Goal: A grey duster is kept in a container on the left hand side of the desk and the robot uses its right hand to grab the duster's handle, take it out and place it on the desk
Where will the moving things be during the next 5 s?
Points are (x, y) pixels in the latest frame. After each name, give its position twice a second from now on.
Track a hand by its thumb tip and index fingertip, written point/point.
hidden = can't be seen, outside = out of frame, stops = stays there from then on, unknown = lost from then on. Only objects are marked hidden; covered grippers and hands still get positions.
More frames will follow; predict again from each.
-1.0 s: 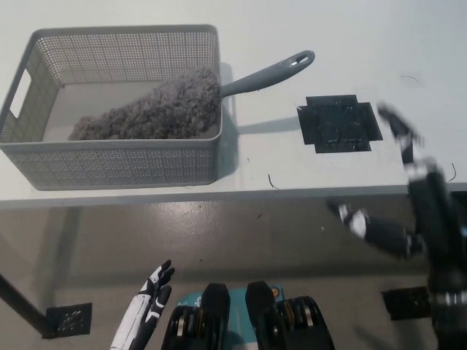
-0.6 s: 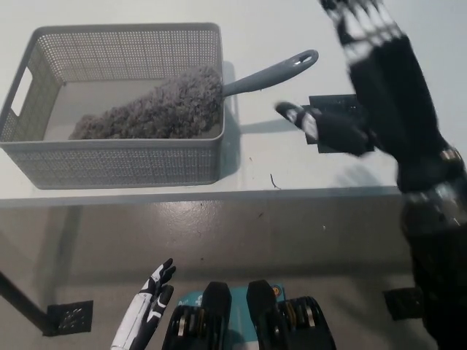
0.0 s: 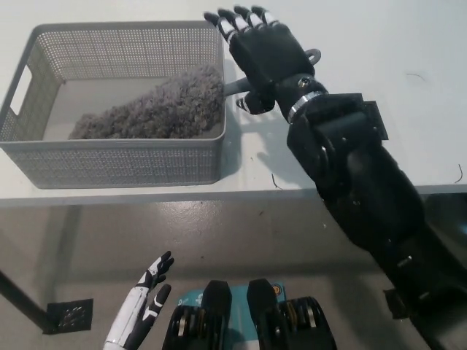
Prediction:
grey fluffy duster: (182, 104) (182, 104) (150, 93) (160, 73) (196, 42) (291, 11) (353, 16) (363, 45) (382, 86) (363, 110) (359, 108)
left robot hand: (169, 285)/(169, 252) (170, 285)/(171, 249) (172, 287)/(173, 252) (172, 287)/(174, 252) (173, 287)/(174, 252) (175, 288)/(175, 252) (174, 291)/(175, 254) (166, 297)/(166, 260) stops
right robot hand: (238, 103)/(205, 15) (262, 110)/(238, 34) (269, 106)/(260, 85) (267, 108)/(262, 84) (268, 111)/(273, 81) (298, 84)/(314, 54) (353, 51)/(366, 22) (414, 111)/(417, 76) (465, 146)/(464, 90) (457, 139)/(447, 80) (436, 134)/(422, 83)

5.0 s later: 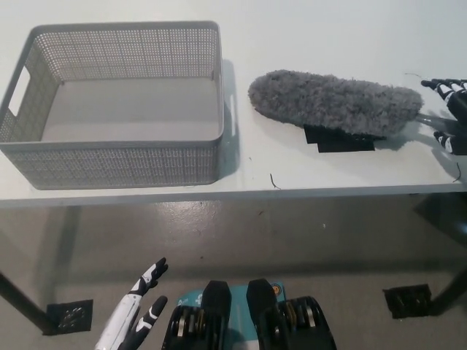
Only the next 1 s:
grey fluffy duster: (359, 108) (360, 119) (360, 119)
right robot hand: (436, 134)/(422, 83) (433, 151)/(436, 77) (333, 251)/(334, 168)

